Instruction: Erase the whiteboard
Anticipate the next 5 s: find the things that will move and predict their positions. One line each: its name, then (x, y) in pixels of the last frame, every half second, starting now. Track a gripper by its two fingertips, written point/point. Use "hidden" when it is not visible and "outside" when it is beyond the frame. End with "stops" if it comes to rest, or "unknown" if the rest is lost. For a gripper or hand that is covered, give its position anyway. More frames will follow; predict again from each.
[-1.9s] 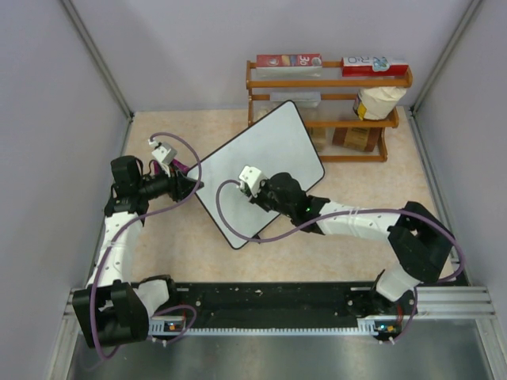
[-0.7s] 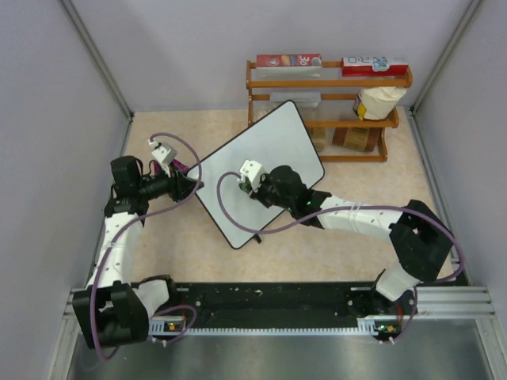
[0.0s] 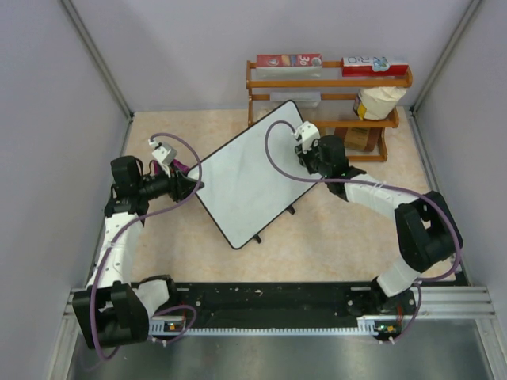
green bone-shaped eraser: (302, 155) (302, 159) (292, 172) (262, 196) (233, 224) (249, 211) (278, 189) (294, 179) (316, 182) (335, 191) (347, 203)
robot's right gripper: (303, 156)/(307, 154) (303, 161)/(306, 158) (290, 173)/(294, 171) (252, 205)/(255, 201) (236, 227)/(238, 223) (253, 211)/(255, 206) (280, 194)/(284, 190) (296, 181)/(299, 178) (312, 184)/(316, 181) (338, 194)/(342, 191) (348, 204)/(352, 202)

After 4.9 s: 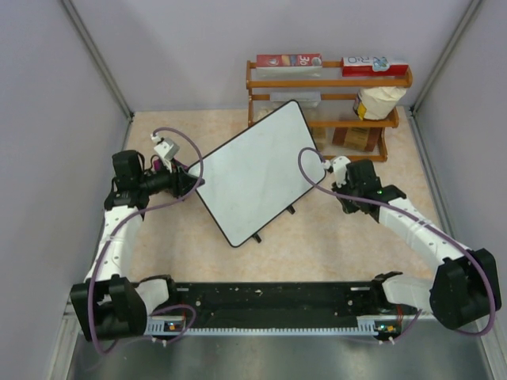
green bone-shaped eraser: (345, 201) (352, 210) (354, 219) stops
robot's left gripper: (199, 177)/(203, 180) (199, 175)/(203, 178) (199, 175)/(203, 178) (199, 174)/(203, 178) (199, 174)/(203, 178) (199, 174)/(203, 177) (186, 155)/(196, 164) (184, 150)/(196, 160) (174, 142)/(194, 157) (147, 149)/(177, 157) (137, 160)/(170, 165)
robot's right gripper: (346, 202)/(350, 200) (352, 210)/(356, 207) (353, 220)/(359, 216) (350, 221)/(360, 215) (347, 223)/(357, 218) (347, 221)/(358, 216) (348, 206)/(361, 200) (348, 204)/(362, 198) (346, 197)/(371, 185) (349, 188)/(377, 176) (362, 185)/(394, 173)

